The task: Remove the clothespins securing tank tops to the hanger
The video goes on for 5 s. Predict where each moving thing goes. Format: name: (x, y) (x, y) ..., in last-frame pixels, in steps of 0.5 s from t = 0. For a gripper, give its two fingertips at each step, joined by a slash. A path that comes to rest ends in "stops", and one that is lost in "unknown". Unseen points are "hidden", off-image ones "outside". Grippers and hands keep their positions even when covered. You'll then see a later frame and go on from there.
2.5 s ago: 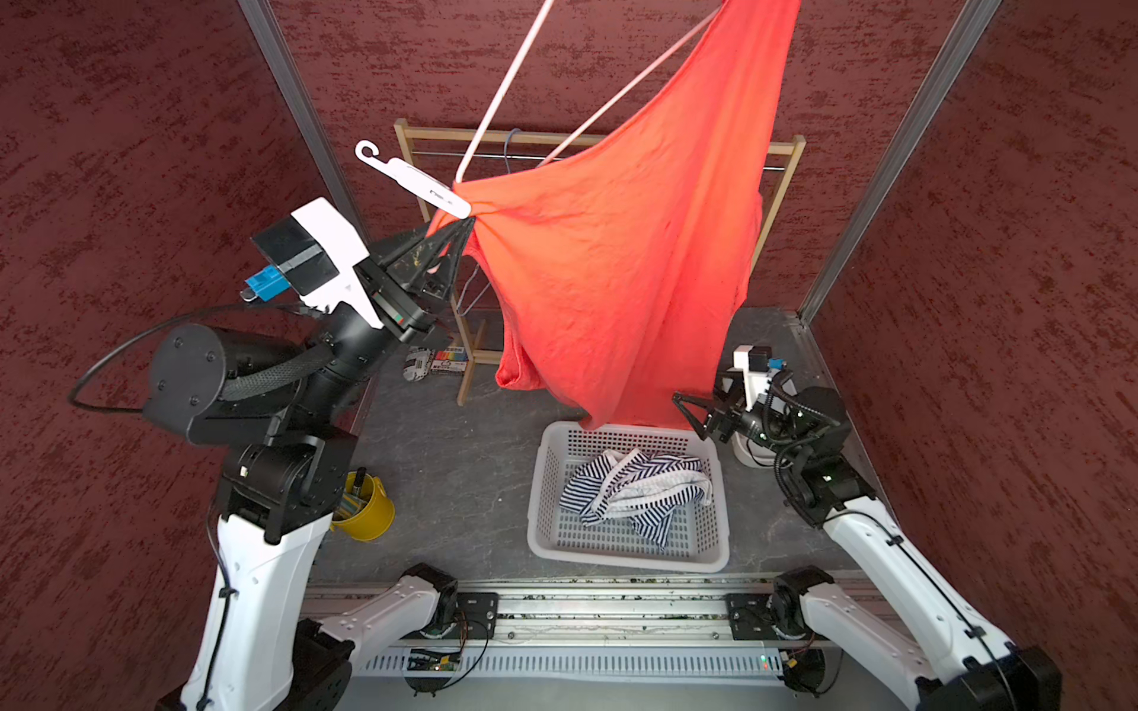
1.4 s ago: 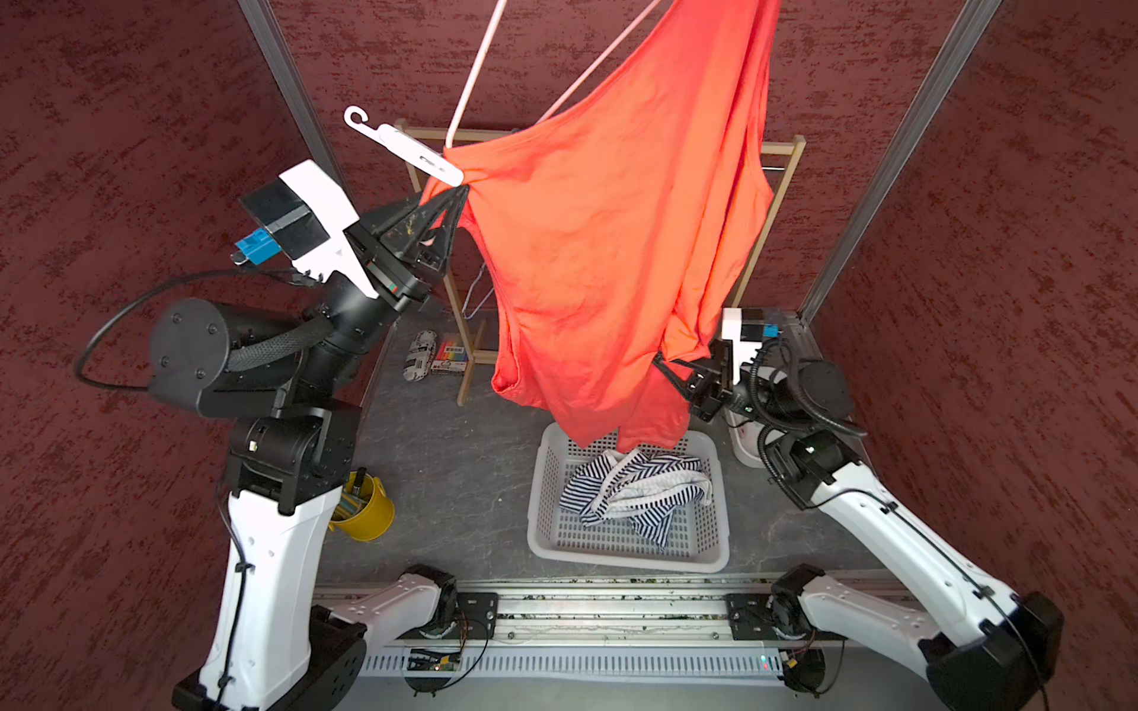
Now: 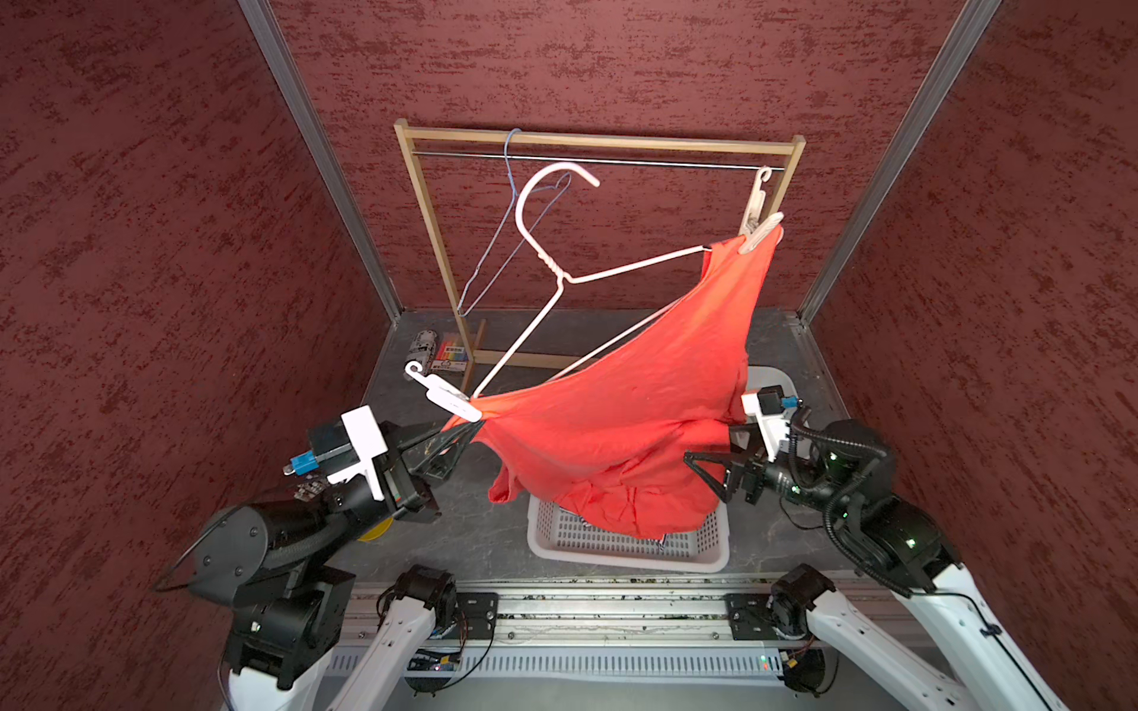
red tank top: (637, 412) (631, 397) (626, 382) (637, 412) (626, 437) (629, 443) (631, 466) stops
pink wire hanger: (597, 295) (592, 260) (587, 224) (628, 288) (624, 302) (631, 315) (637, 355) (640, 368) stops
white clothespin: (445, 393) (448, 356) (452, 320) (480, 359) (503, 364) (516, 363) (528, 393) (532, 398) (532, 397) (526, 391) (523, 392)
beige clothespin: (759, 213) (741, 174) (722, 135) (773, 229) (734, 263) (738, 284) (738, 332) (745, 345) (752, 350) stops
robot's left gripper: (483, 407)/(484, 409) (474, 380)/(476, 382) (487, 340)/(489, 342) (508, 381)/(509, 383) (523, 388)/(524, 390) (532, 388)/(533, 389) (542, 418)/(543, 419) (544, 424)/(545, 425) (543, 422)/(544, 424) (537, 419)/(538, 420) (532, 418)/(533, 420)
robot's right gripper: (683, 458)/(706, 433) (707, 472)/(743, 454) (721, 426)/(765, 413) (728, 364)/(773, 337) (728, 304)/(756, 277) (770, 323)/(798, 281) (761, 355)/(774, 314) (744, 357)/(758, 318) (741, 368)/(750, 332) (742, 369)/(748, 342) (741, 375)/(748, 341)

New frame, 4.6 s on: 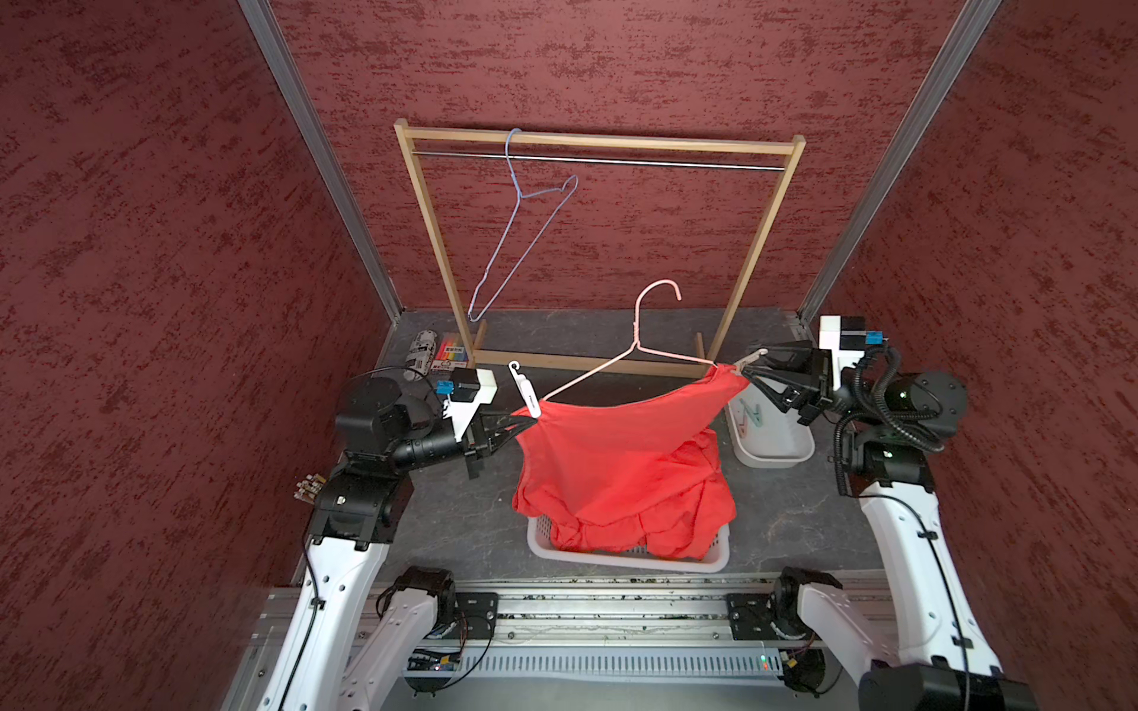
pink wire hanger: (637, 364) (637, 368) (639, 369) (642, 367) (650, 371) (651, 380) (648, 376) (662, 387) (668, 379) (665, 372) (662, 361)
white clothespin: (525, 389) (522, 393) (525, 395) (531, 396) (542, 399) (546, 400) (547, 397) (569, 403) (571, 396) (572, 390) (570, 382)
beige clothespin: (750, 361) (754, 354) (756, 352) (757, 352) (766, 341) (785, 322) (796, 329) (795, 357) hidden hidden (766, 416)
robot's left gripper: (535, 416)/(535, 418) (532, 420)/(533, 422) (533, 419)/(533, 421) (534, 420)/(534, 422) (561, 430)/(561, 432) (553, 426)/(553, 427) (554, 421)/(554, 423) (572, 427)/(573, 429) (575, 420)/(576, 422) (579, 418)/(580, 420) (574, 408)/(575, 409)
robot's right gripper: (744, 369)/(748, 348) (741, 374)/(748, 341) (744, 368)/(748, 350) (746, 359)/(748, 351) (760, 334)/(764, 328) (784, 313)/(791, 312) (791, 343)/(798, 345) (780, 375)/(786, 378) (766, 404)/(780, 409) (767, 387)/(799, 400) (768, 342)/(803, 336)

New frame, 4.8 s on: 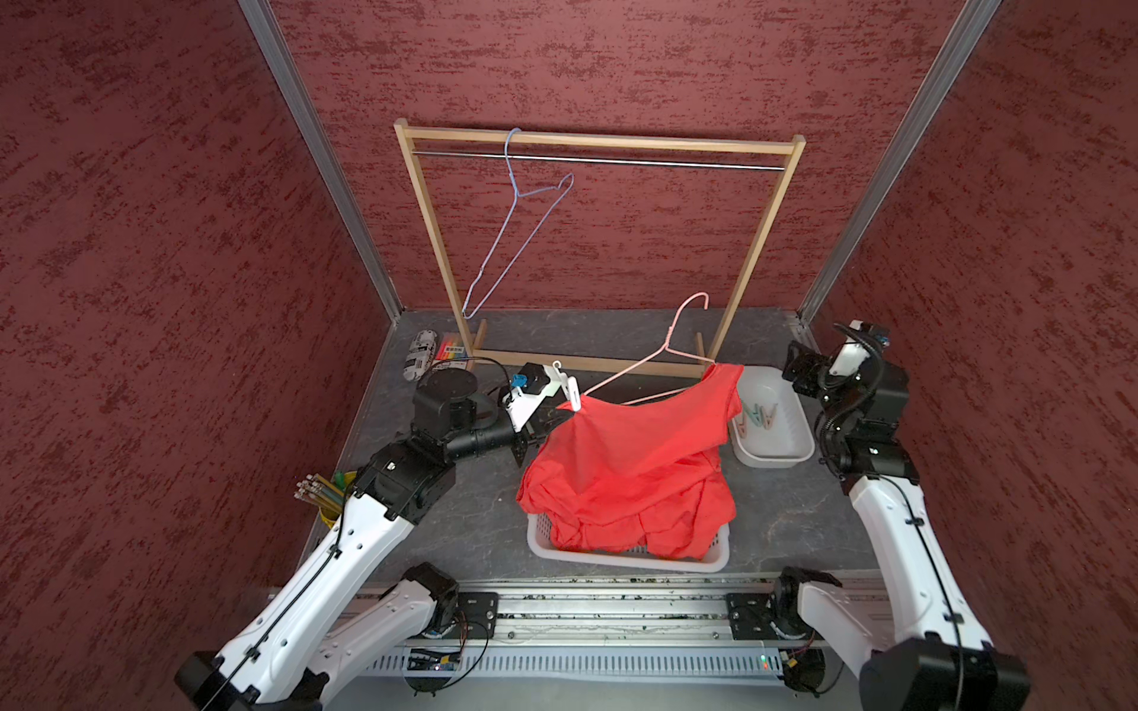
red tank top: (635, 471) (638, 466) (639, 467) (635, 471) (635, 473) (637, 441) (640, 475) stops
pink wire hanger: (660, 364) (665, 357) (674, 359) (672, 359) (674, 364) (676, 355) (654, 395) (649, 416) stops
white clothespin: (569, 386) (571, 379) (579, 379) (583, 379) (585, 379) (610, 309) (574, 359) (567, 396) (572, 397) (576, 398) (577, 405)
robot's left gripper: (573, 411)/(574, 413) (577, 403)/(578, 405) (587, 403)/(587, 405) (590, 404)/(590, 406) (591, 402)/(592, 404) (556, 369)/(585, 417) (529, 357)/(559, 407) (547, 372)/(566, 419) (564, 380)/(576, 416) (579, 391)/(587, 422) (584, 393)/(589, 413)
robot's right gripper: (790, 343)/(829, 356) (742, 363)/(770, 343) (705, 362)/(730, 337) (696, 350)/(720, 335) (697, 354)/(707, 347) (706, 367)/(709, 364) (686, 397)/(688, 394) (685, 416)/(687, 413) (691, 421)/(693, 418) stops

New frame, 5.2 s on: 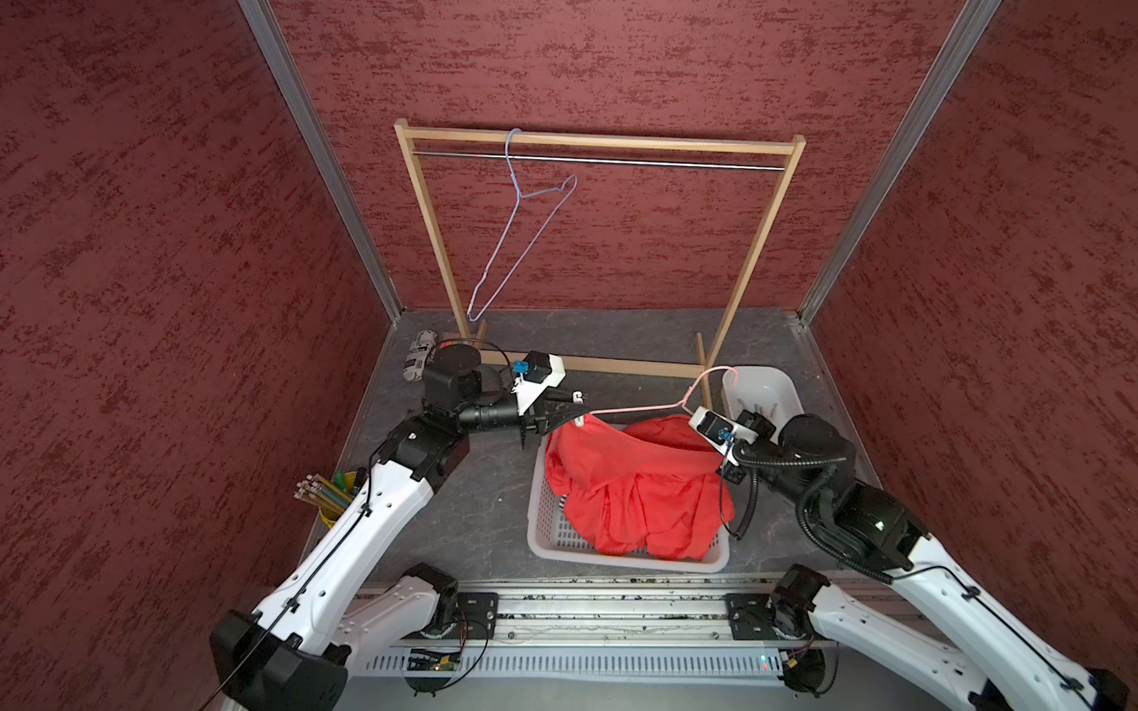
pink wire hanger: (654, 419) (651, 421) (638, 425) (634, 429) stops
white clothespin: (578, 407) (573, 403) (544, 386) (545, 387) (563, 387) (596, 381) (625, 380) (646, 389) (649, 387) (663, 372) (717, 355)
robot's left gripper: (586, 399)/(588, 409) (580, 391)/(581, 397) (547, 374)/(550, 380) (549, 375)/(552, 381) (555, 374)/(558, 380) (604, 370)/(605, 375) (635, 370)/(636, 376) (656, 382)/(656, 388) (657, 381)/(658, 388) (653, 352)/(661, 404) (619, 343)/(637, 393)
robot's right gripper: (695, 419)/(697, 416) (689, 420)/(691, 417) (664, 433)/(666, 430) (664, 431)/(666, 429) (664, 443)/(683, 420) (641, 433)/(657, 395) (642, 419)/(650, 384) (645, 413)/(652, 381) (647, 402)/(650, 388) (650, 396)/(653, 385) (720, 365)/(729, 363)

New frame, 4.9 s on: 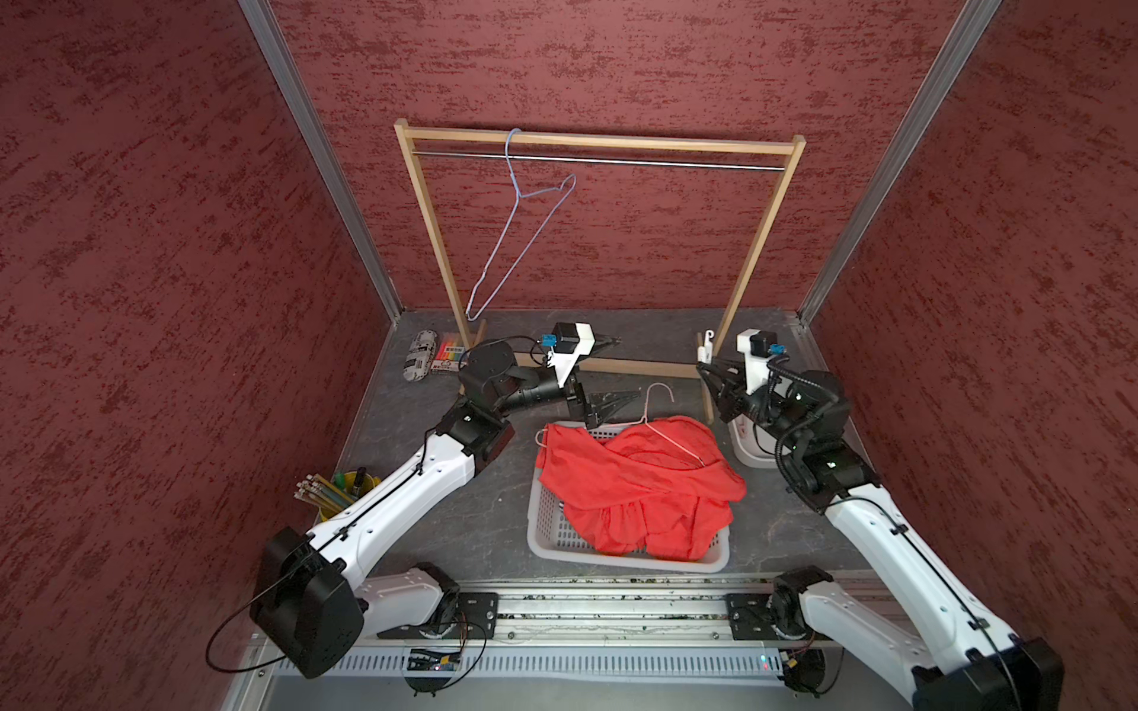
pink wire hanger: (637, 437) (637, 437) (637, 437) (637, 437) (637, 437) (637, 437) (637, 437) (637, 437) (637, 437) (640, 425) (650, 404)
white clothespin: (706, 348) (759, 382) hidden (750, 425) hidden hidden hidden hidden hidden hidden hidden
robot's left gripper: (620, 342)/(638, 393) (613, 353)/(633, 400) (602, 358)/(625, 404) (599, 358)/(622, 403) (588, 351)/(610, 387) (578, 354)/(602, 391) (574, 358)/(600, 393) (570, 358)/(597, 393) (568, 360)/(595, 395) (558, 365)/(588, 394) (542, 385)/(583, 410)
robot's right gripper: (699, 364)/(708, 360) (748, 389)/(757, 392) (755, 411)/(764, 415) (751, 388)/(773, 396) (675, 388)/(693, 381) (653, 411)/(670, 407) (637, 407)/(653, 404) (641, 400)/(658, 398) (634, 406)/(650, 405) (631, 389)/(634, 389) (655, 368)/(657, 367)

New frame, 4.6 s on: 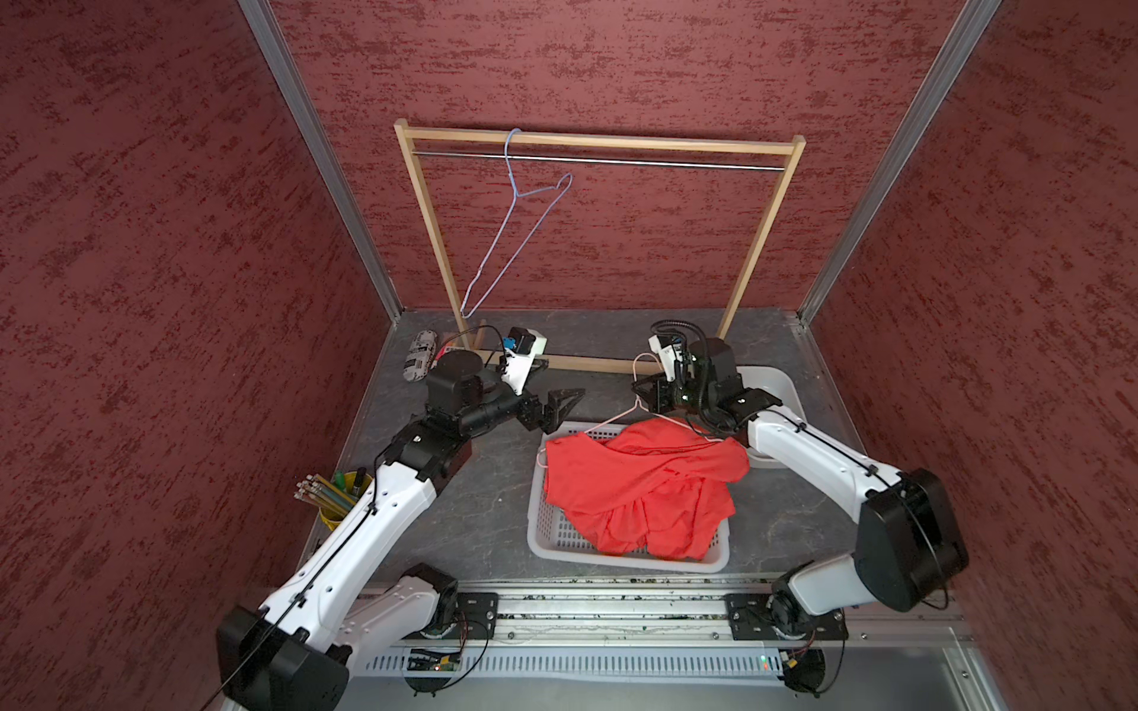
red tank top: (645, 487) (646, 479) (647, 472) stops
pink wire hanger: (640, 423) (652, 399) (664, 381) (672, 381) (671, 378) (659, 381) (660, 383) (674, 372) (676, 373) (676, 373) (684, 365)
robot's left gripper: (549, 364)/(582, 392) (543, 393)/(588, 416) (544, 403)/(597, 414) (552, 385)/(602, 392) (584, 384)/(587, 384) (558, 389)/(561, 390) (558, 402)/(561, 402) (547, 406)/(548, 406) (545, 392)/(578, 403) (558, 386)/(559, 386) (530, 395)/(531, 395)
robot's right gripper: (633, 385)/(635, 385) (661, 362)/(664, 361) (686, 345)/(689, 344) (693, 347)/(695, 345) (701, 342)/(704, 340) (688, 347)/(691, 346) (686, 350)/(689, 348) (717, 338)/(720, 336) (718, 338)/(721, 337) (719, 339)/(722, 338) (731, 335)/(735, 334)

